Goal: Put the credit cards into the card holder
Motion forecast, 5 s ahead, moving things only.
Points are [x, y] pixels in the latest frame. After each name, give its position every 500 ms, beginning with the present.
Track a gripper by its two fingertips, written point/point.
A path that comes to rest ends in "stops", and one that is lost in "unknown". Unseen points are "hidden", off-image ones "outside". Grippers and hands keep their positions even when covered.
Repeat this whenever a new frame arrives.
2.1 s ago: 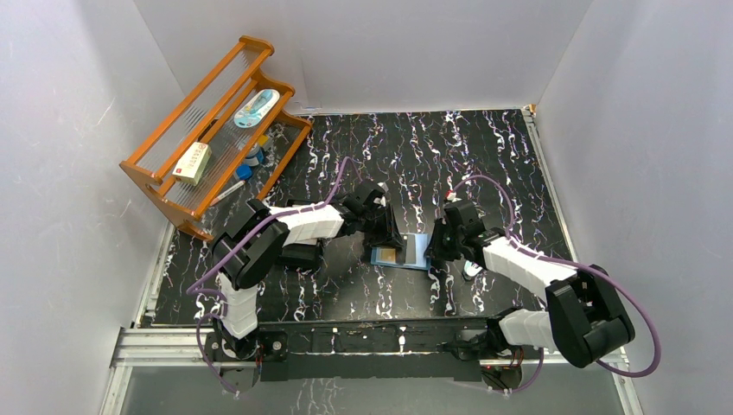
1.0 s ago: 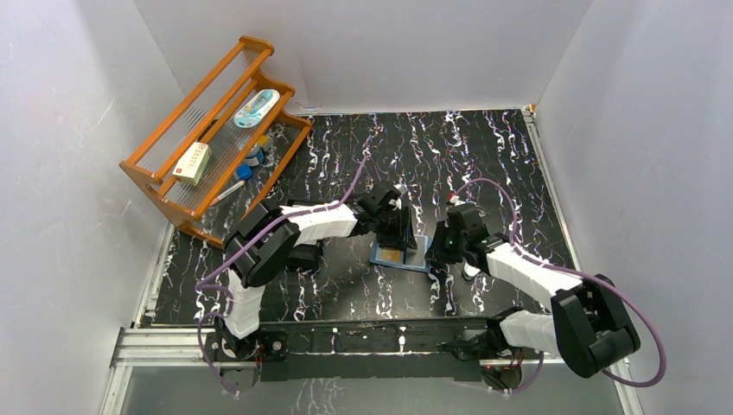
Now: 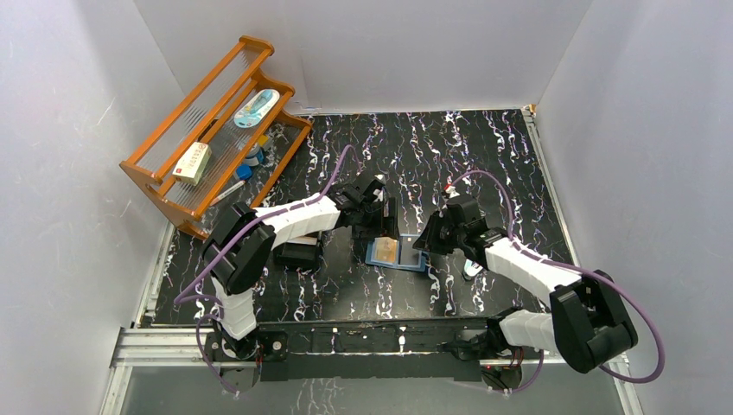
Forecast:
robot's left gripper: [375, 240]/[399, 238] [376, 240]/[400, 239] [375, 242]/[399, 240] [382, 244]/[405, 241] [386, 244]/[408, 240] [391, 242]/[413, 239] [402, 235]/[423, 231] [408, 236]/[428, 232] [406, 238]/[426, 234] [365, 213]/[393, 208] [291, 208]/[310, 187]
robot's right gripper: [415, 245]/[417, 245] [413, 249]/[415, 249] [413, 249]/[415, 249] [413, 251]/[415, 251] [413, 251]/[415, 251] [413, 251]/[415, 251] [413, 251]/[414, 252] [410, 251]/[412, 252] [416, 249]/[419, 250] [424, 234]/[434, 236] [411, 220]/[430, 222]

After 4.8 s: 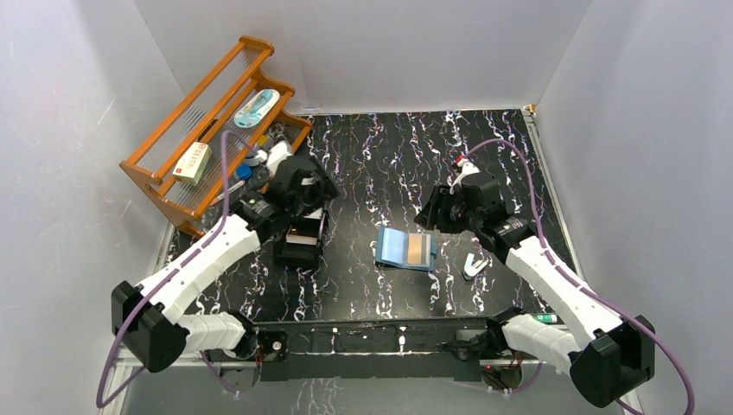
robot's left gripper: [313, 202]/[337, 185] [281, 218]/[293, 197] [289, 223]/[295, 208] [300, 222]/[306, 208] [301, 221]/[307, 209] [303, 222]/[308, 211] [302, 216]/[305, 210] [300, 214]/[301, 211] [297, 215]/[298, 214] [291, 207]/[292, 205] [322, 206]/[323, 205]
robot's right gripper: [416, 219]/[430, 220] [407, 222]/[432, 224] [406, 223]/[431, 225] [405, 220]/[430, 222] [401, 219]/[426, 221] [399, 221]/[424, 223] [397, 223]/[421, 225] [395, 226]/[419, 229] [395, 226]/[419, 229] [398, 226]/[422, 229] [405, 237]/[430, 241]

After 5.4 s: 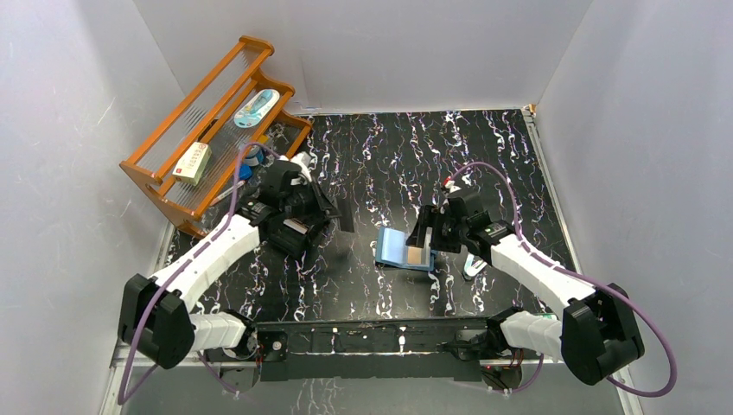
black credit card: [346, 214] [368, 227] [382, 232] [384, 232] [382, 236] [383, 237] [387, 235] [395, 236] [405, 241] [413, 249] [411, 248]
black credit card with chip: [346, 214] [368, 227] [382, 232] [383, 232] [380, 236] [380, 237] [377, 237] [371, 236] [370, 239] [372, 247] [370, 250]
robot's left gripper: [340, 214]/[341, 213] [373, 225]/[374, 225] [378, 230]/[378, 230] [375, 232]/[375, 231] [372, 234]/[373, 234] [376, 234]/[377, 234] [374, 236]/[374, 236] [362, 233]/[363, 233] [370, 234]/[371, 234] [367, 246]/[368, 245] [365, 247]/[366, 247]
robot's right gripper: [408, 242]/[431, 245] [397, 236]/[413, 239] [393, 227]/[394, 228] [394, 229]/[394, 229] [394, 232]/[394, 232] [395, 230]/[395, 230] [397, 230]/[397, 230] [407, 229]/[407, 229] [419, 242]/[419, 242] stops

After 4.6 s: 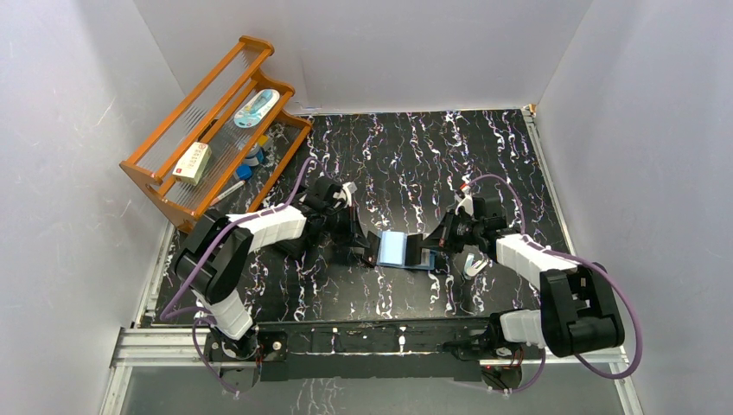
black credit card: [413, 249] [410, 248] [415, 247] [413, 248] [412, 249] [411, 249] [404, 250] [396, 250] stops
robot's right gripper: [422, 243]/[422, 243] [418, 242]/[418, 242] [425, 241]/[425, 241] [421, 245]/[421, 245] [420, 244]/[420, 244] [418, 244]/[418, 244] [410, 246]/[410, 246] [409, 239]/[414, 242] [403, 245]/[411, 248] [405, 240]/[418, 242] [412, 244]/[432, 246]

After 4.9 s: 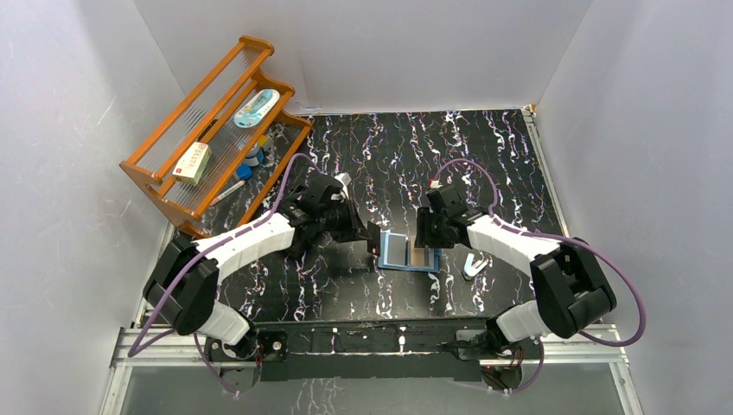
black credit card with chip: [373, 238] [383, 235] [393, 232] [401, 235] [402, 239] [401, 248] [403, 250] [405, 250] [408, 249] [411, 250] [415, 249]
robot's left gripper: [370, 237]/[371, 237] [386, 230]/[387, 230] [391, 231]/[392, 231] [397, 235]/[398, 234] [399, 237]/[400, 237] [398, 247]/[399, 247] [400, 250]/[400, 250] [402, 248]/[403, 247] [406, 249]/[408, 248] [405, 248]/[411, 246] [408, 246]/[415, 244]
robot's right gripper: [417, 244]/[432, 245] [424, 244]/[434, 244] [428, 243]/[439, 244] stops

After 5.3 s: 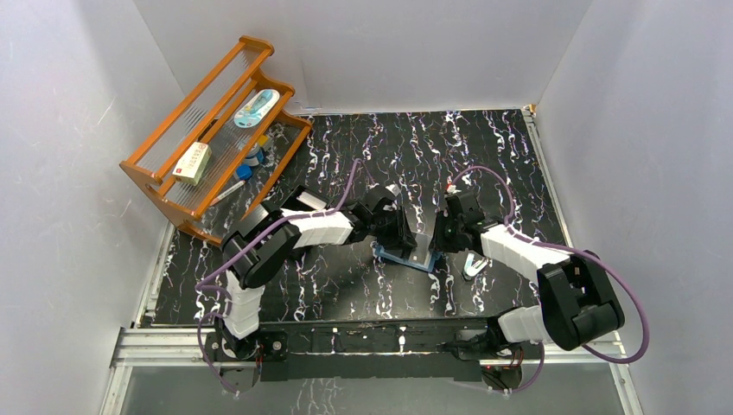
robot's left gripper: [410, 247]/[417, 245] [411, 247]/[419, 246] [409, 243]/[420, 243] [412, 244]/[423, 245] [413, 247]/[424, 249] [409, 246]/[424, 247] [387, 234]/[405, 233] [387, 234]/[405, 232] [386, 239]/[404, 237] [388, 239]/[406, 237] [398, 239]/[414, 235]

